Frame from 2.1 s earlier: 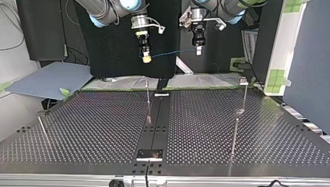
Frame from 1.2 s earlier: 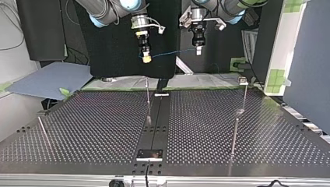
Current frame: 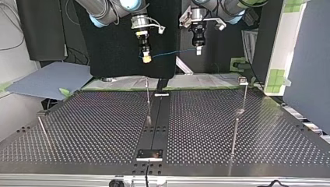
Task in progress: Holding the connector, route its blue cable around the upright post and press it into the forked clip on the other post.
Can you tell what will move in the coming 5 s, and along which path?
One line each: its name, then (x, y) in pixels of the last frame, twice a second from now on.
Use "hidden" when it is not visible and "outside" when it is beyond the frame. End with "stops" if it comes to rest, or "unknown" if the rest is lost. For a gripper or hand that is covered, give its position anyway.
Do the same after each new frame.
blue cable with connector: (180, 51) (180, 51) (180, 51) (181, 49) (182, 47) (183, 46) (184, 48) (187, 58) (189, 67) (192, 76) (196, 84)
robot's left gripper: (199, 54) (199, 54) (198, 54) (198, 54) (202, 51) (203, 48) (206, 49) (212, 54) (217, 65) (223, 76) (235, 89)
robot's right gripper: (148, 59) (148, 59) (148, 59) (147, 59) (146, 59) (145, 54) (147, 60) (152, 71) (148, 84) (146, 89) (147, 93)

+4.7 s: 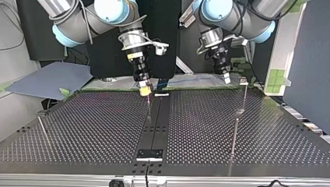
blue cable with connector: (193, 80) (199, 88) (205, 101) (210, 111) (216, 121) (220, 126) (219, 127) (212, 129) (208, 129) (205, 127) (205, 123)
robot's left gripper: (227, 82) (242, 95) (258, 111) (271, 131) (277, 140) (283, 142) (282, 144) (264, 143) (256, 140) (249, 135) (246, 132)
robot's right gripper: (147, 90) (148, 96) (150, 107) (155, 115) (159, 123) (162, 125) (156, 127) (151, 128) (146, 126) (149, 116) (150, 107)

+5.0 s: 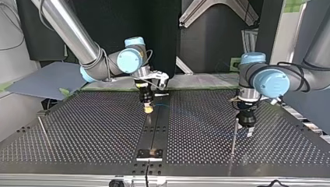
blue cable with connector: (205, 123) (205, 118) (205, 115) (205, 111) stops
robot's left gripper: (246, 132) (239, 127) (237, 125) stops
robot's right gripper: (150, 107) (154, 99) (157, 90) (161, 83) (159, 77) (156, 70) (150, 66) (147, 58) (143, 61) (139, 65) (134, 67)

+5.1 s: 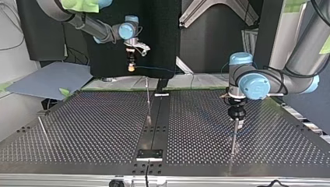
blue cable with connector: (204, 109) (205, 106) (207, 103) stops
robot's left gripper: (237, 124) (236, 123) (234, 123) (234, 121) (237, 118) (245, 108) (255, 105) (269, 115) (280, 124) (267, 116) (247, 105)

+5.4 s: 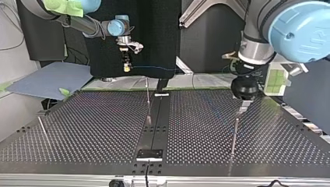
robot's left gripper: (240, 104) (240, 102) (250, 99) (263, 97) (266, 96) (260, 100) (235, 106) (213, 100) (202, 93) (211, 103) (208, 110)

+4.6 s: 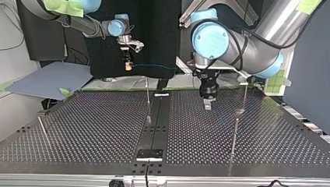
robot's left gripper: (210, 105) (209, 112) (212, 114) (213, 107) (210, 110) (214, 110) (218, 119) (216, 125) (213, 129) (216, 140) (219, 153)

